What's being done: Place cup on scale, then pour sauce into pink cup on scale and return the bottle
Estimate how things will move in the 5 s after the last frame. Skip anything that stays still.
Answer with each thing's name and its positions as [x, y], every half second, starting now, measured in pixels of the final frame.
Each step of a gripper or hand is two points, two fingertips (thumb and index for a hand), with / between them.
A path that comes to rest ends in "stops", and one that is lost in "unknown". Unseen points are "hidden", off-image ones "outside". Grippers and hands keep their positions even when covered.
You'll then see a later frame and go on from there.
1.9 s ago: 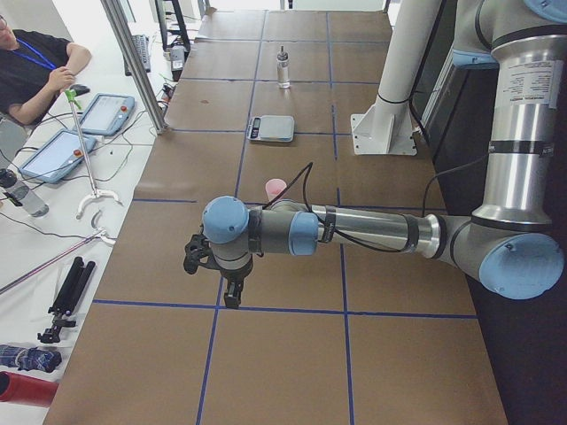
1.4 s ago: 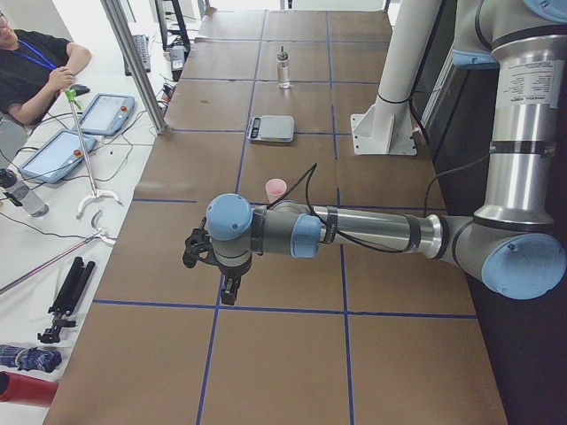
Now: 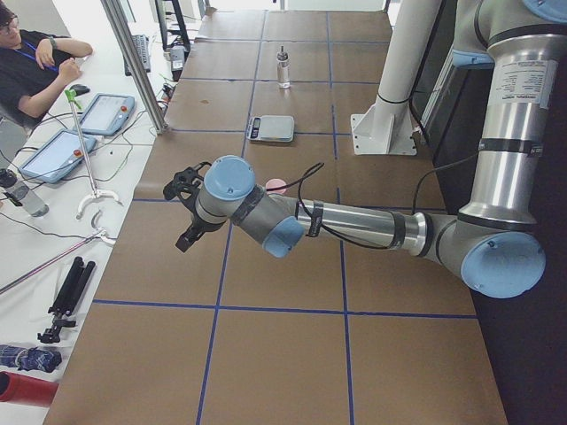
pink cup: [276, 192] hidden hidden hidden [276, 191] [276, 188] [275, 175] [272, 145] [273, 134] [274, 123] [275, 118]
left gripper: [181, 250]/[185, 243] [202, 221]/[206, 215] [227, 208]/[230, 202] [254, 203]/[256, 197] [269, 200]/[271, 193] [274, 195]/[276, 188] [276, 180]/[277, 173] [272, 148]/[273, 142] [273, 136]/[274, 130] [273, 125]/[274, 119] [273, 120]/[275, 114]
hand on the left: [74, 60]/[80, 71] [65, 62]/[71, 69] stops
hand on the right: [38, 55]/[42, 68] [58, 70]/[57, 81] [65, 75]/[63, 85] stops

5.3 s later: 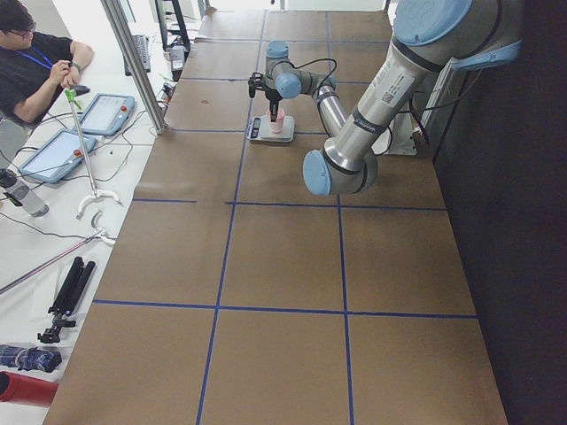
left gripper: [273, 122]/[275, 115] [259, 124]/[262, 117] [244, 130]/[247, 124] [213, 180]/[216, 174] [181, 230]/[185, 224] [162, 263]/[166, 256] stops
right gripper: outside outside [268, 6]/[268, 3] [274, 11]/[274, 8] [280, 17]/[279, 13] [286, 29]/[285, 23] [291, 50]/[290, 42] [293, 64]/[292, 54] [292, 71]/[290, 60] [290, 78]/[289, 65] [288, 81]/[287, 67]

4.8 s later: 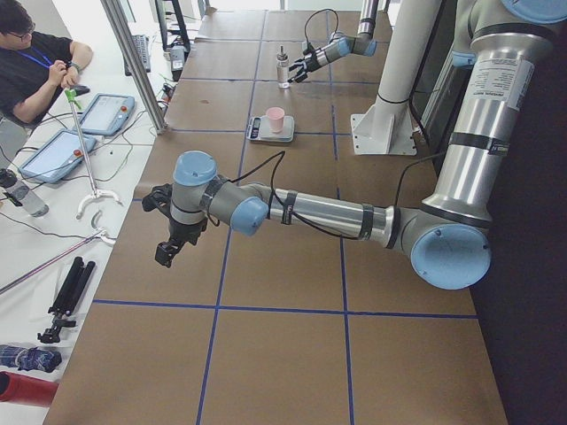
left gripper: [162, 265]/[166, 258] [162, 265]/[166, 258] [162, 265]/[166, 258] [163, 266]/[166, 259] [163, 267]/[167, 260] [164, 267]/[167, 260] [164, 268]/[168, 261] [168, 271]/[172, 264] [178, 280]/[181, 272] [190, 295]/[193, 287] [203, 310]/[205, 302]
right gripper: [289, 81]/[288, 68] [286, 80]/[285, 67] [284, 79]/[283, 65] [282, 78]/[281, 65] [280, 78]/[279, 65] [278, 78]/[278, 65] [276, 77]/[276, 66] [276, 76]/[276, 66] [275, 76]/[275, 65] [273, 79]/[274, 66] [272, 83]/[272, 66]

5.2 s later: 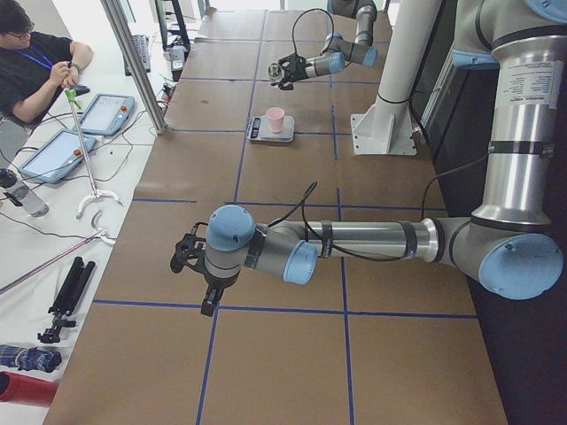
left gripper: [206, 315]/[209, 306] [208, 318]/[210, 309] [209, 321]/[211, 312] [210, 323]/[213, 314] [211, 326]/[214, 317] stops
hand on the left: [66, 63]/[70, 68] [52, 54]/[58, 60] [39, 45]/[47, 53] [26, 36]/[35, 45] [30, 46]/[36, 55] [34, 56]/[37, 65] [37, 63]/[38, 72] stops
hand on the right: [66, 75]/[64, 86] [50, 79]/[47, 89] [33, 82]/[31, 91] [18, 85]/[15, 94] outside outside outside outside outside outside outside

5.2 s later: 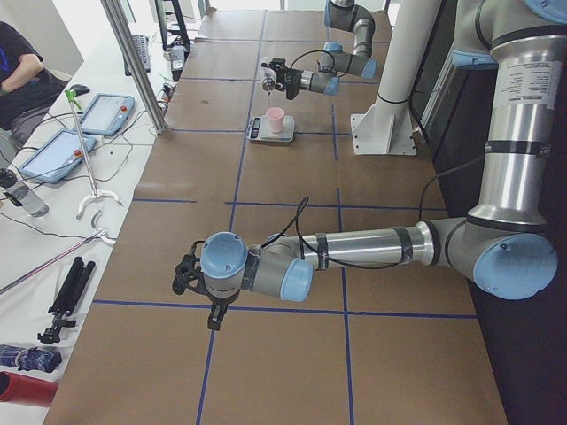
clear sauce bottle with metal spout: [268, 79] [268, 78] [268, 77] [269, 76] [276, 70] [282, 65] [286, 63] stops
left gripper: [214, 329]/[215, 321] [213, 329]/[215, 320] [212, 328]/[215, 319] [211, 326]/[214, 318] [210, 322]/[213, 313] [210, 318]/[212, 309] [208, 312]/[211, 304] [207, 305]/[210, 297] [205, 298]/[208, 291] stops
right gripper: [270, 87]/[261, 65] [270, 86]/[261, 64] [270, 86]/[261, 63] [270, 85]/[263, 62] [274, 81]/[270, 61] [277, 77]/[277, 60] [280, 74]/[281, 60] [282, 72]/[283, 60] stops

